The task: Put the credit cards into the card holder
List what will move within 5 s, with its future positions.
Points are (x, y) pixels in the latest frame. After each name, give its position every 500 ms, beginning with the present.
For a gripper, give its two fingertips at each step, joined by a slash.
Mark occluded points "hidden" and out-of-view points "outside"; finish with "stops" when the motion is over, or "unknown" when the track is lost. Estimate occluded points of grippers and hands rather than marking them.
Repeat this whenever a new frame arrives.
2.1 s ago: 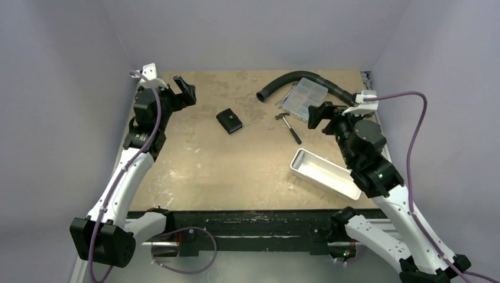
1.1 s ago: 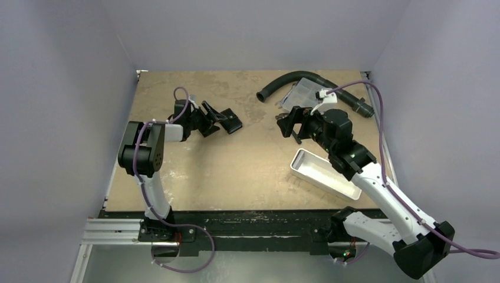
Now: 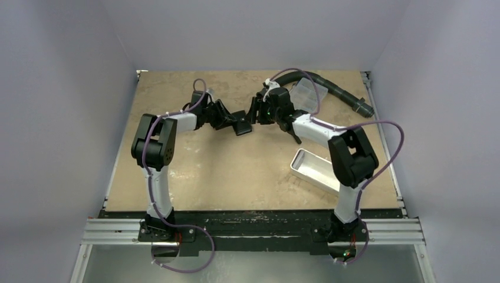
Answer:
black folding card holder: (241, 123) (245, 124) (232, 138) (231, 146) (230, 153) stops
robot's left gripper: (231, 125)/(236, 121) (233, 136)/(238, 131) (222, 126)/(230, 120) (229, 135)/(233, 131) (231, 136)/(232, 135) (230, 144)/(230, 144) (231, 144)/(231, 144) (230, 144)/(230, 143) (228, 144)/(229, 143) (222, 142)/(227, 141) (227, 152)/(227, 152)
robot's right gripper: (246, 118)/(258, 118) (245, 119)/(252, 119) (236, 135)/(241, 134) (240, 147)/(250, 144) (230, 152)/(239, 146) (229, 151)/(237, 146) (227, 154)/(234, 149) (234, 150)/(234, 150) (236, 145)/(236, 145) (233, 151)/(244, 141) (232, 155)/(237, 145)

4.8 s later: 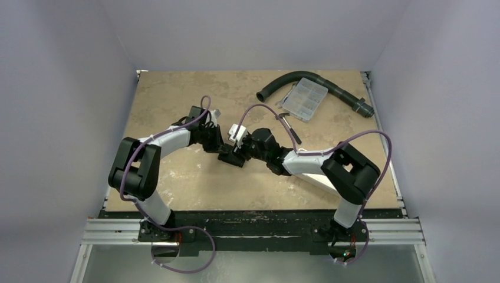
black folding card holder: (232, 155) (232, 155) (234, 152) (236, 148) (236, 148) (231, 154) (221, 174) (216, 184) stops
robot's left gripper: (227, 152)/(227, 152) (227, 152)/(228, 152) (228, 150)/(229, 150) (230, 149)/(230, 149) (230, 149)/(230, 149) (222, 152)/(231, 151) (207, 157)/(223, 152) (207, 170)/(210, 169) (206, 179)/(207, 179) stops
robot's right gripper: (230, 152)/(237, 140) (233, 154)/(237, 144) (233, 146)/(233, 145) (237, 131)/(237, 131) (238, 126)/(242, 124) (236, 147)/(239, 146) (226, 176)/(230, 175) (227, 178)/(237, 161) (217, 193)/(222, 172) (210, 186)/(213, 173) (213, 179)/(215, 173)

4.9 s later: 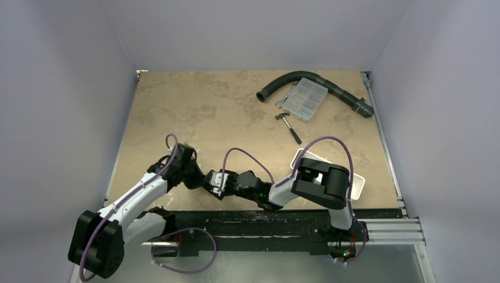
black folding card holder: (216, 184) (217, 182) (217, 181) (225, 175) (231, 170) (234, 169) (238, 168) (241, 167) stops
robot's left gripper: (208, 182)/(208, 182) (208, 181)/(208, 180) (208, 181)/(208, 180) (215, 175)/(215, 174) (217, 145)/(231, 144) (203, 159)/(218, 158) (208, 160)/(222, 159) (216, 163)/(227, 162) (219, 165)/(229, 165) (213, 164)/(226, 164) (211, 164)/(224, 164)
robot's right gripper: (212, 183)/(215, 172) (215, 172)/(215, 172) (225, 162)/(225, 162) (228, 165)/(228, 165) (240, 153)/(240, 153) (241, 152)/(241, 152) (241, 150)/(242, 150) (273, 152)/(273, 152) (257, 146)/(271, 142) (229, 170)/(244, 158) (241, 166)/(247, 162)

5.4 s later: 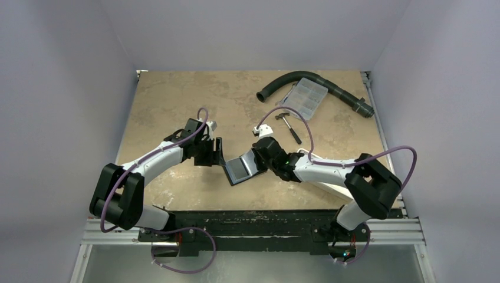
black folding card holder: (245, 167) (245, 167) (242, 168) (243, 168) (250, 163) (252, 162) (252, 162) (254, 161) stops
robot's left gripper: (212, 164)/(224, 164) (212, 164)/(224, 164) (211, 165)/(223, 164) (211, 165)/(223, 164) (212, 165)/(223, 165) (222, 168)/(231, 166) (233, 167)/(239, 164) (236, 165)/(243, 161) (239, 156)/(244, 153) (240, 159)/(243, 157) (244, 157)/(244, 156)
robot's right gripper: (255, 159)/(258, 159) (244, 164)/(260, 156) (226, 175)/(241, 164) (232, 173)/(243, 166) (243, 164)/(251, 161) (247, 164)/(255, 163) (250, 163)/(255, 161) (252, 163)/(256, 162) (251, 162)/(256, 162) (252, 163)/(256, 162) (254, 163)/(260, 162)

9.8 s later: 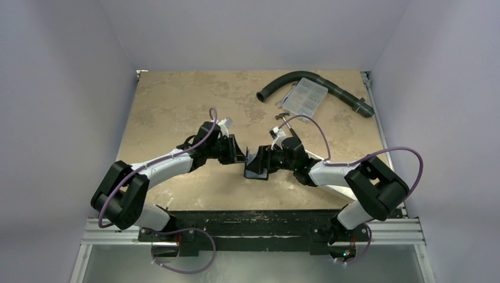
robot's left gripper: (245, 160)/(247, 159) (244, 161)/(247, 160) (241, 163)/(248, 162) (234, 168)/(238, 167) (230, 172)/(233, 172) (231, 174)/(232, 174) stops
robot's right gripper: (247, 167)/(257, 164) (250, 167)/(258, 165) (250, 167)/(259, 165) (252, 167)/(266, 163) (250, 165)/(263, 161) (247, 168)/(258, 164) (247, 166)/(258, 162) (246, 168)/(257, 165) (236, 171)/(246, 167) (241, 166)/(253, 162) (245, 170)/(257, 166)

